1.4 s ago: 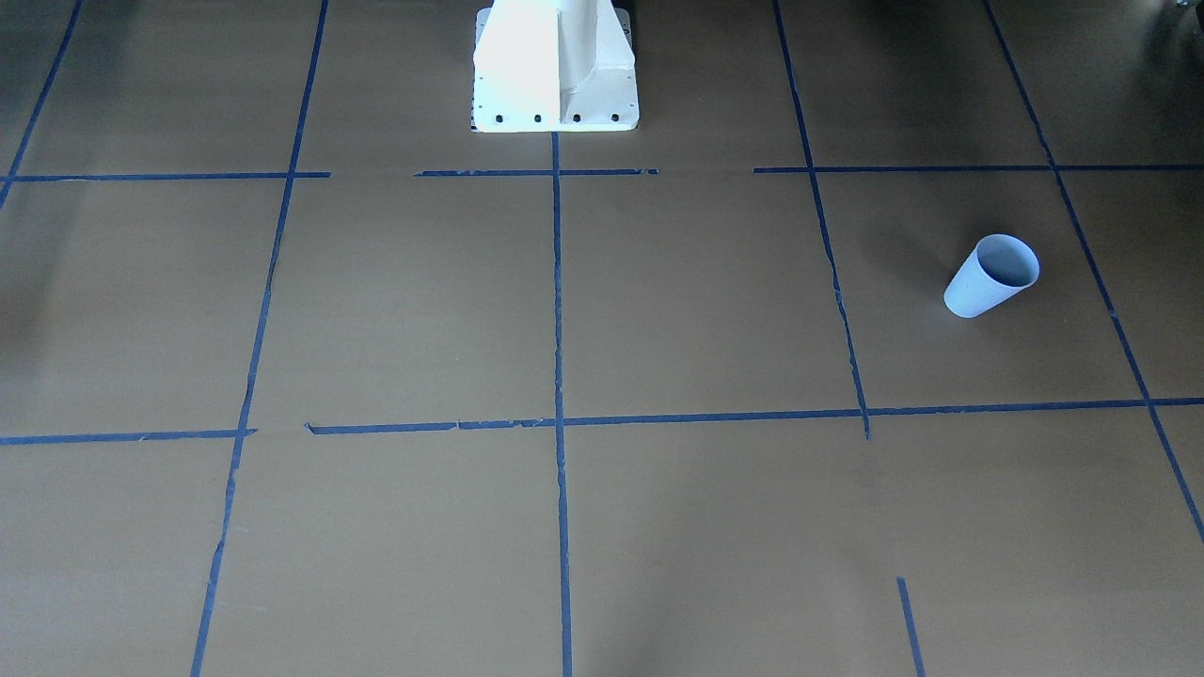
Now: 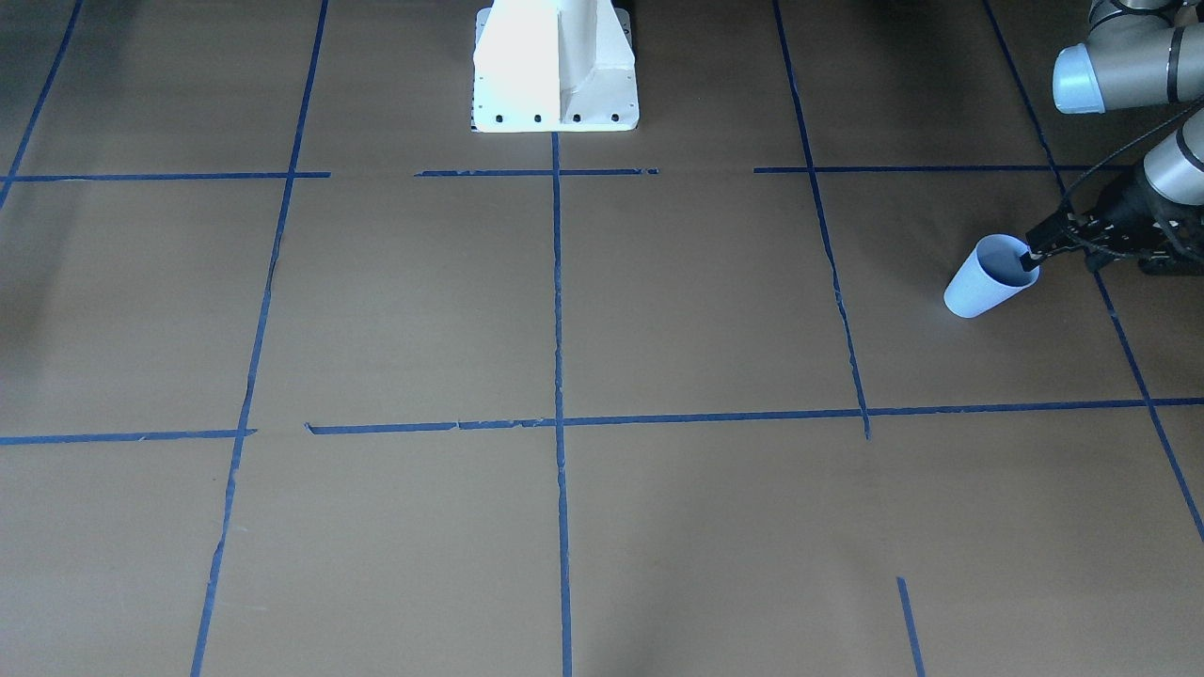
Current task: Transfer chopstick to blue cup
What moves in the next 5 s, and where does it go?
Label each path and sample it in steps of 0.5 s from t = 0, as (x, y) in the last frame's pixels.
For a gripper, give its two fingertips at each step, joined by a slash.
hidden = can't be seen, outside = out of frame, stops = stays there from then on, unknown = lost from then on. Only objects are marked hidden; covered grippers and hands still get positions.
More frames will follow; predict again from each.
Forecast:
blue cup: (990, 276) (990, 276) (990, 276) (974, 252) (932, 225) (737, 234) (620, 247) (594, 264) (569, 281) stops
robot's left gripper: (1086, 265)/(1025, 264) (1060, 268)/(1000, 265) (1041, 273)/(995, 271) (1011, 258)/(1008, 258) (968, 215)/(964, 216) (746, 198)/(743, 199) (625, 259)/(622, 259) (592, 268)/(590, 268) (593, 270)/(584, 271) (617, 261)/(560, 268) (647, 237)/(579, 245)

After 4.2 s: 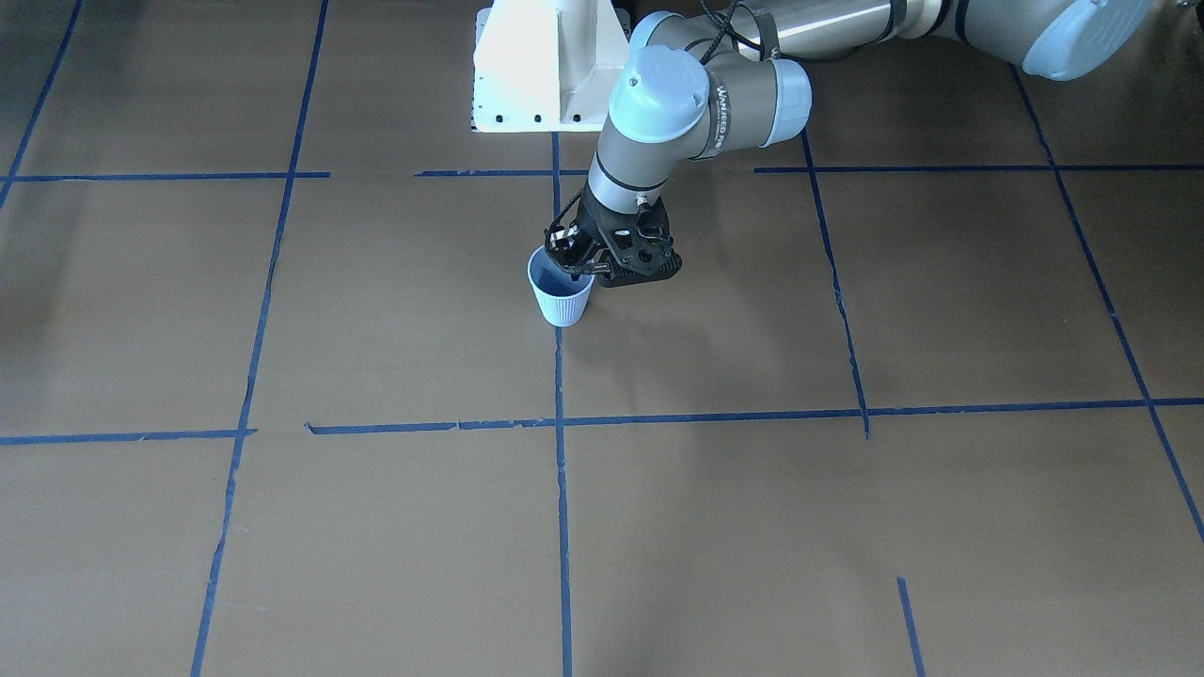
robot's left gripper: (600, 269)/(578, 272) (624, 257)/(559, 264) (667, 227)/(598, 236) (758, 210)/(686, 215) (882, 218)/(807, 220) (951, 224)/(873, 226) (952, 220)/(874, 221) (951, 209)/(873, 208) (951, 202)/(873, 201) (951, 198)/(872, 196) (949, 188)/(870, 186)

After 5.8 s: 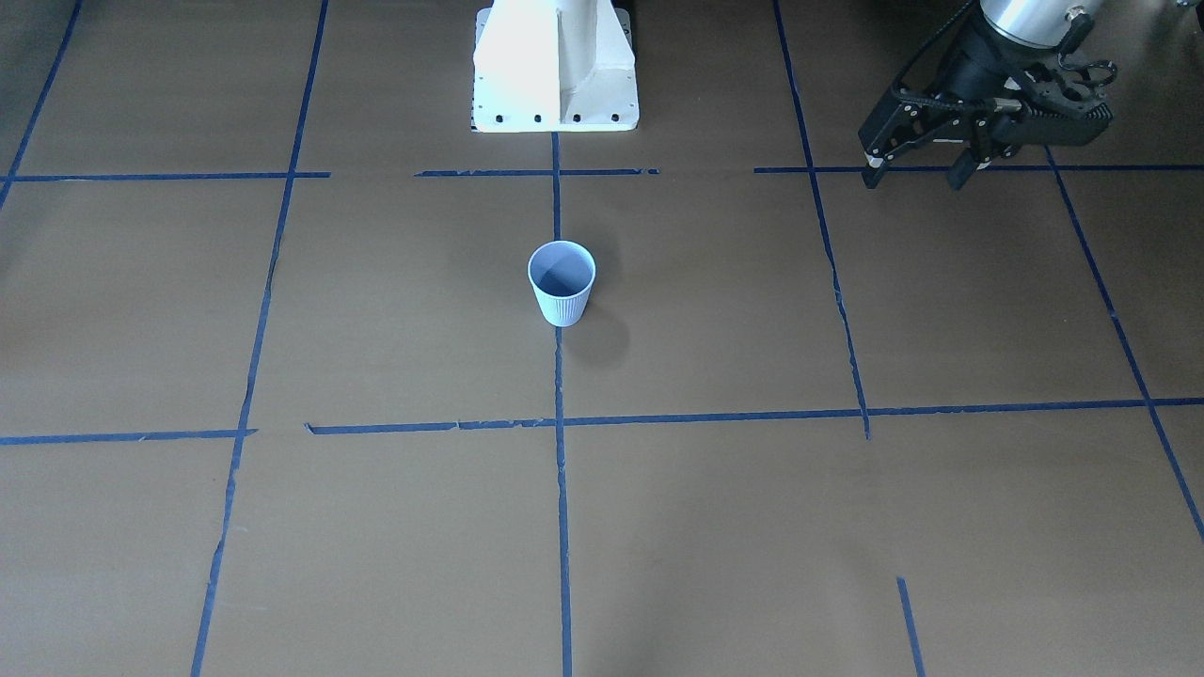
pink chopstick: hidden hidden hidden hidden hidden (6, 313) (234, 245) (461, 178) (532, 181) (562, 202) (565, 213)
robot's left gripper: (946, 185)/(868, 183) (942, 178)/(864, 175) (937, 167)/(859, 163) (937, 168)/(860, 164) (953, 170)/(877, 170) (1041, 179)/(961, 179) (1182, 196)/(1093, 195) outside outside stops
robot's right gripper: outside outside outside outside outside outside (292, 126)/(283, 125) (481, 100)/(473, 99) (572, 124)/(565, 124) (572, 152)/(565, 151) (575, 161)/(557, 158)

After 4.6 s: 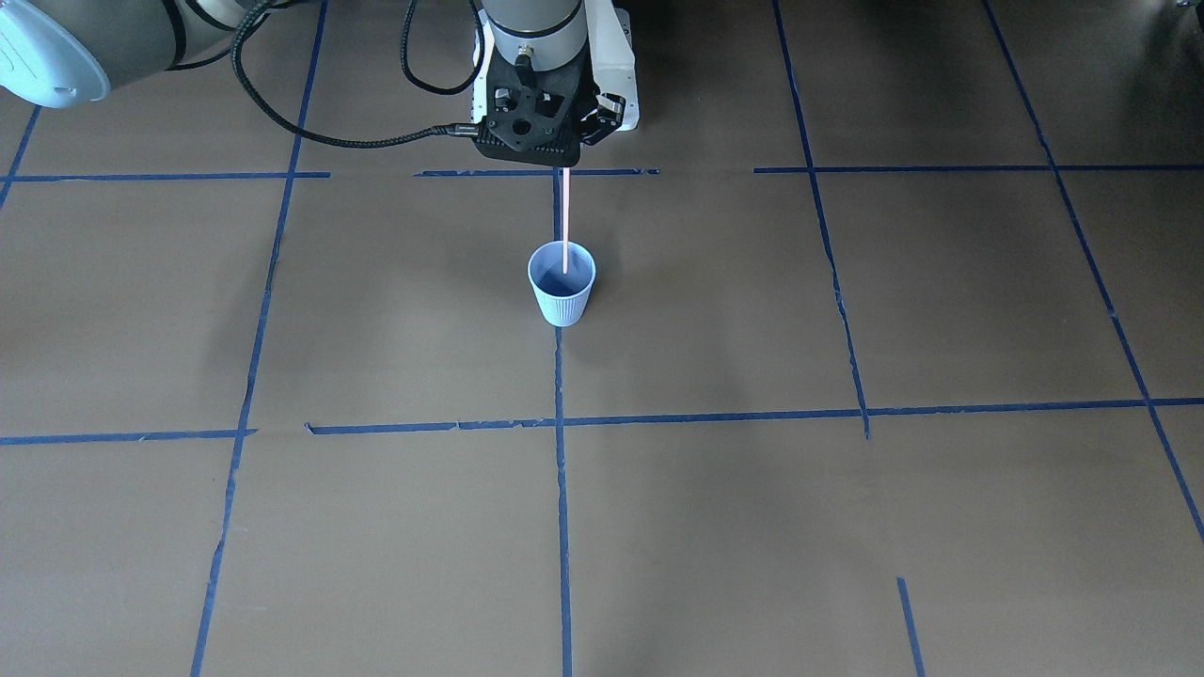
pink chopstick: (566, 205) (564, 214) (563, 223) (561, 233) stops
robot's right gripper: (571, 153)/(564, 152) (579, 163)/(552, 159) (557, 193)/(483, 181) (382, 244)/(299, 239) (118, 290)/(18, 298) outside outside outside outside stops

